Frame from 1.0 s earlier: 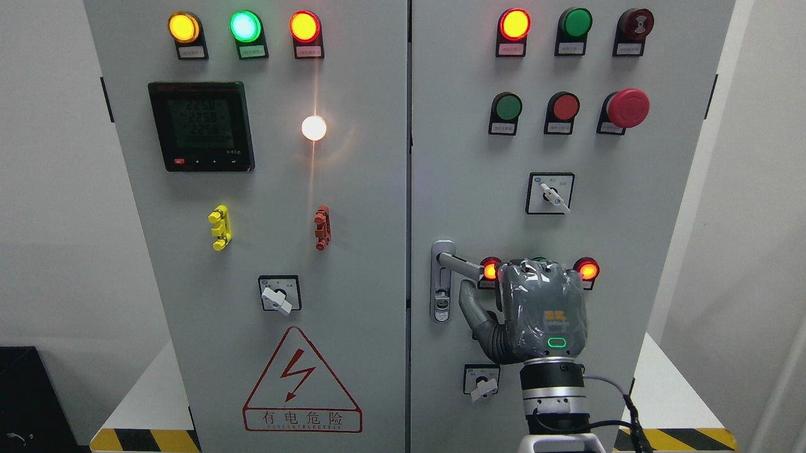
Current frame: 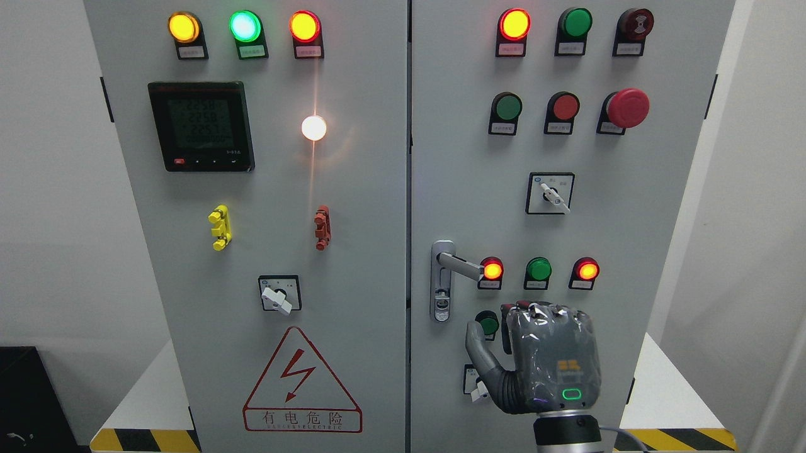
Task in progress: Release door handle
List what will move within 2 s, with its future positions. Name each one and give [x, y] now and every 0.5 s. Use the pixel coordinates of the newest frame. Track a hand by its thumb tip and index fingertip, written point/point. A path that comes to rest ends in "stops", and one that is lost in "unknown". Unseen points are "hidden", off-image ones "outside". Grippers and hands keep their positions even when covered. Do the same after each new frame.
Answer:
gray five-fingered robot hand: [472, 323]/[505, 322] [482, 337]/[514, 326] [529, 331]/[550, 298] [554, 325]/[593, 251] [552, 327]/[592, 250]

